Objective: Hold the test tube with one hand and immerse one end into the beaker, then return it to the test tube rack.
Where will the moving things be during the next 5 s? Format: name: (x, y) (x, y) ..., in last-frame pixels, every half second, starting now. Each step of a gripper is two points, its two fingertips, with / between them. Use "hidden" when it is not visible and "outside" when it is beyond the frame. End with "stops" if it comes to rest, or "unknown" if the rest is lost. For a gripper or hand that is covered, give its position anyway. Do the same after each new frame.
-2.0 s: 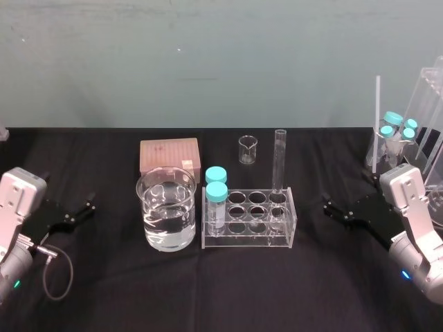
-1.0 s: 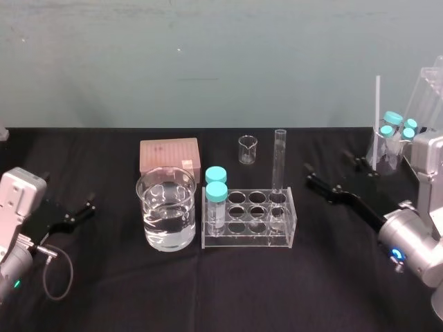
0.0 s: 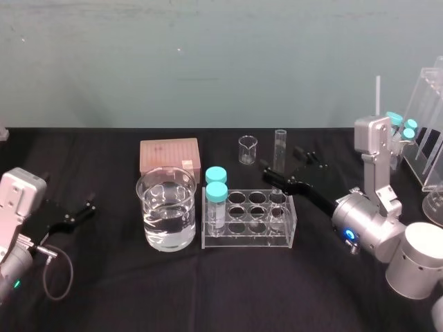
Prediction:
glass test tube: (278, 174) (278, 174) (278, 174) (279, 174) (279, 173) (277, 172) (278, 160) (292, 123) (298, 113) stops
robot's right gripper: (260, 160)/(292, 149) (254, 157)/(287, 145) (257, 155)/(284, 146) (266, 153)/(278, 149) (267, 150)/(275, 147) (263, 149)/(271, 146) (265, 135)/(273, 131) (278, 95)/(286, 90) (289, 78)/(298, 74) (290, 84)/(298, 80) (288, 87)/(296, 83)

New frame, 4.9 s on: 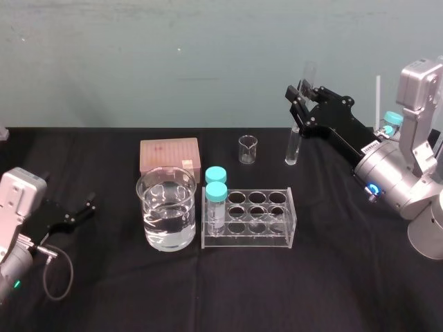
glass test tube: (300, 113) (299, 116) (298, 116) (290, 111) (258, 107) (204, 111) (172, 129) (165, 151) (163, 158) stops
robot's right gripper: (288, 87)/(297, 83) (287, 89)/(295, 85) (286, 88)/(295, 84) (284, 89)/(293, 85) (244, 68)/(252, 63) (174, 73)/(181, 66) (156, 106)/(162, 100) (145, 129)/(151, 123) (143, 139)/(149, 133) stops

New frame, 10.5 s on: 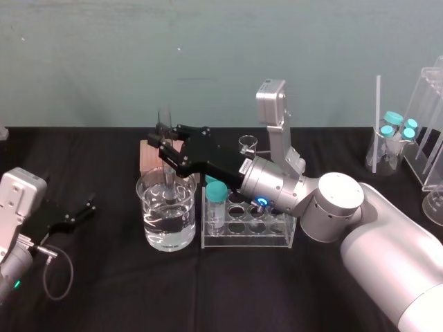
glass test tube: (167, 154) (197, 121) (225, 99) (249, 123) (272, 147) (283, 158) (281, 165) (280, 171) (278, 173) stops
robot's right gripper: (147, 136)/(154, 130) (155, 101)/(161, 93) (217, 65)/(225, 58) (258, 88)/(266, 83) (266, 125)/(274, 121) (270, 131)/(278, 127) (267, 137)/(275, 133) (267, 144)/(274, 141) (264, 150)/(271, 146) (262, 154)/(269, 151) (261, 155)/(269, 151)

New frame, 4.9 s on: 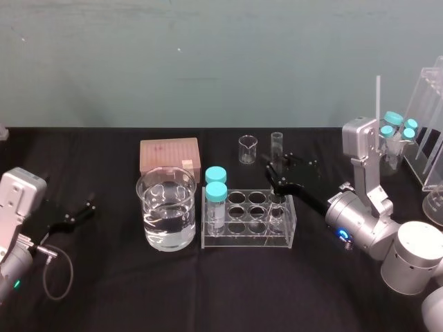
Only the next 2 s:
robot's right gripper: (261, 155)/(269, 151) (255, 156)/(273, 148) (258, 139)/(292, 123) (315, 144)/(353, 134) (316, 173)/(354, 164)

